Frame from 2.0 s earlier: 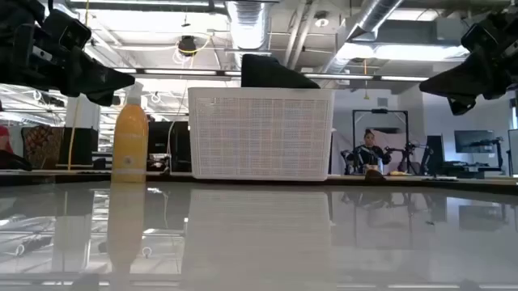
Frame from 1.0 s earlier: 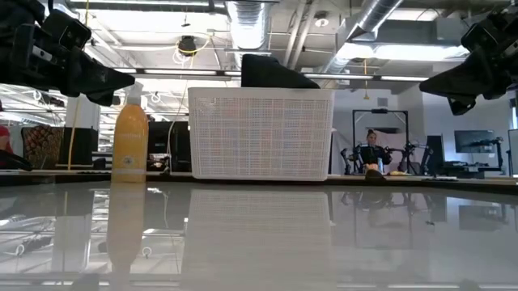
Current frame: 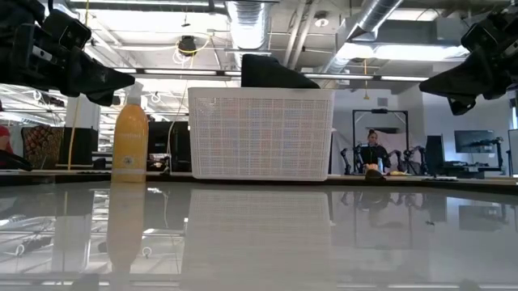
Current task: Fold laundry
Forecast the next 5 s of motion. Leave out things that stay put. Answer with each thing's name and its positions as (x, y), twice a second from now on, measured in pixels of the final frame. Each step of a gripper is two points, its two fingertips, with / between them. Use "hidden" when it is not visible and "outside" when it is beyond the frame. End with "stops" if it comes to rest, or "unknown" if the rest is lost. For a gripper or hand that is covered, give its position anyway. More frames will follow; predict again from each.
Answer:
dark blue jeans: (264, 120) (264, 120) (264, 120) (264, 120) (264, 120) (264, 120) (264, 116) (265, 108) (271, 91) (279, 78) (281, 74)
robot's left gripper: (132, 82)/(132, 82) (132, 82)/(132, 82) (136, 80)/(136, 80) (143, 59)/(143, 59) (177, 48)/(177, 48) (192, 63)/(193, 63) (188, 82)/(188, 82) (183, 91)/(184, 91) (183, 92)/(183, 92) (193, 69)/(194, 68) (237, 22)/(243, 27)
robot's right gripper: (420, 101)/(420, 102) (420, 101)/(420, 102) (420, 101)/(420, 102) (410, 55)/(410, 56) (383, 38)/(383, 39) (297, 52)/(305, 53) (279, 77)/(290, 71) (269, 29)/(270, 29) outside outside outside

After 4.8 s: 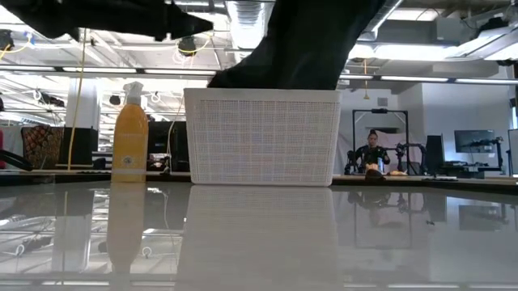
dark blue jeans: (281, 74) (281, 74) (281, 74) (278, 64) (251, 39) (214, 23) (174, 93) (215, 117) (231, 125) (239, 133) (247, 133)
robot's left gripper: (211, 25)/(214, 26) (262, 26)/(275, 33) (262, 49)/(276, 56) (262, 29)/(262, 29) outside outside outside outside outside (6, 21)/(6, 21) (110, 5)/(109, 4)
robot's right gripper: outside outside outside outside outside outside (342, 5)/(341, 7) (438, 123)/(438, 125) (469, 148)/(468, 148) outside outside/(500, 10)

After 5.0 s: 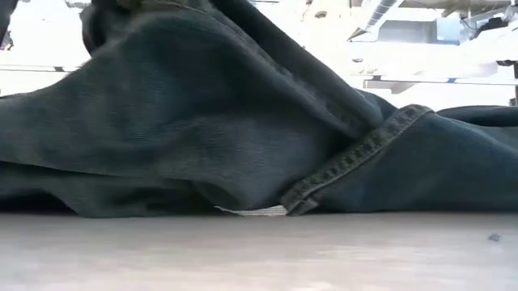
dark blue jeans: (247, 133) (247, 133) (247, 133) (247, 133) (247, 133) (247, 129) (250, 129) (256, 127) (261, 125) stops
robot's left gripper: (110, 5)/(109, 4) outside outside (79, 79)/(62, 64) (45, 129)/(25, 117) (62, 121)/(43, 114) (60, 104)/(38, 94) (64, 97)/(43, 84) (59, 143)/(41, 135) (79, 121)/(66, 112) (85, 140)/(82, 132)
robot's right gripper: outside/(500, 10) (424, 49)/(418, 57) (274, 68)/(284, 76) (228, 2)/(242, 24) (180, 47)/(196, 60) outside outside outside outside outside outside

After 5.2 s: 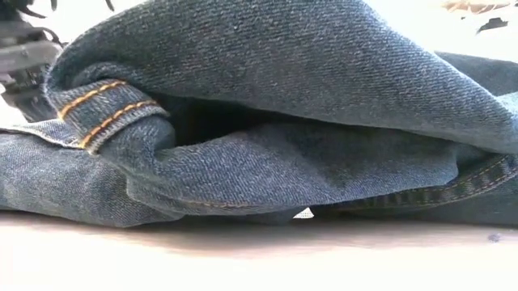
dark blue jeans: (263, 125) (280, 128) (286, 132) (284, 136) (281, 137) (267, 130) (259, 134) (259, 142) (259, 124) (254, 161) (253, 188)
white mesh laundry basket: (264, 133) hidden hidden hidden hidden hidden hidden (281, 127) stops
robot's left gripper: (86, 157)/(84, 153) (102, 190)/(100, 188) (99, 191)/(99, 191) (71, 155)/(71, 155) (77, 155)/(77, 155) (65, 127)/(65, 127) (44, 89)/(44, 88) (24, 104)/(24, 103) (16, 120)/(16, 120) (41, 92)/(41, 91) (30, 40)/(29, 40)
robot's right gripper: outside outside/(420, 0) (341, 37)/(340, 40) (334, 68)/(341, 71) (351, 95)/(354, 95) (353, 29)/(353, 30) outside outside outside outside outside

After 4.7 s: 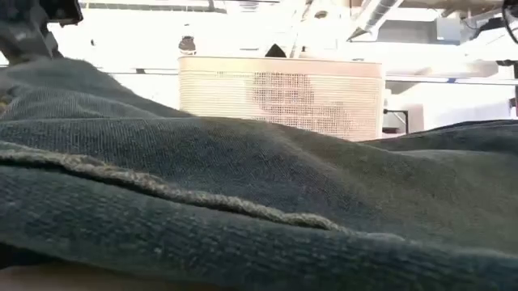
dark blue jeans: (251, 190) (255, 186) (258, 183) (259, 186) (255, 192) (256, 164) (259, 150) stops
robot's left gripper: (51, 62)/(51, 62) (25, 46)/(25, 46) (20, 61)/(20, 61) (23, 62)/(22, 61) (8, 54)/(7, 53) outside outside (75, 77)/(64, 68) (104, 139)/(85, 132) (66, 211)/(39, 212) (82, 105)/(81, 105)
robot's right gripper: outside outside outside outside outside (136, 27)/(155, 57) (117, 112)/(141, 129) (121, 118)/(144, 133) (123, 120)/(145, 135) (127, 126)/(148, 139) (230, 61)/(235, 70)

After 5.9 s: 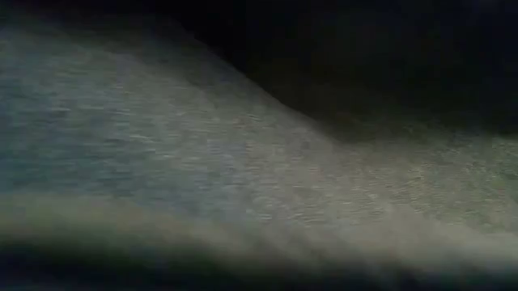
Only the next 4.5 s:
dark blue jeans: (259, 150) (259, 150) (259, 150) (259, 150) (259, 150) (261, 154) (269, 170) (271, 173) (271, 180) (271, 182)
robot's left gripper: outside outside outside outside outside (7, 71)/(7, 71) (67, 122)/(67, 122) (70, 117)/(65, 119) (66, 79)/(55, 76) outside
robot's right gripper: (232, 56)/(232, 58) (230, 105)/(231, 107) (364, 238)/(364, 237) (410, 166)/(410, 165) (245, 70)/(247, 74) (223, 145)/(224, 145) (268, 52)/(269, 54) (229, 91)/(230, 96) (295, 85)/(296, 90) (358, 95)/(356, 124)

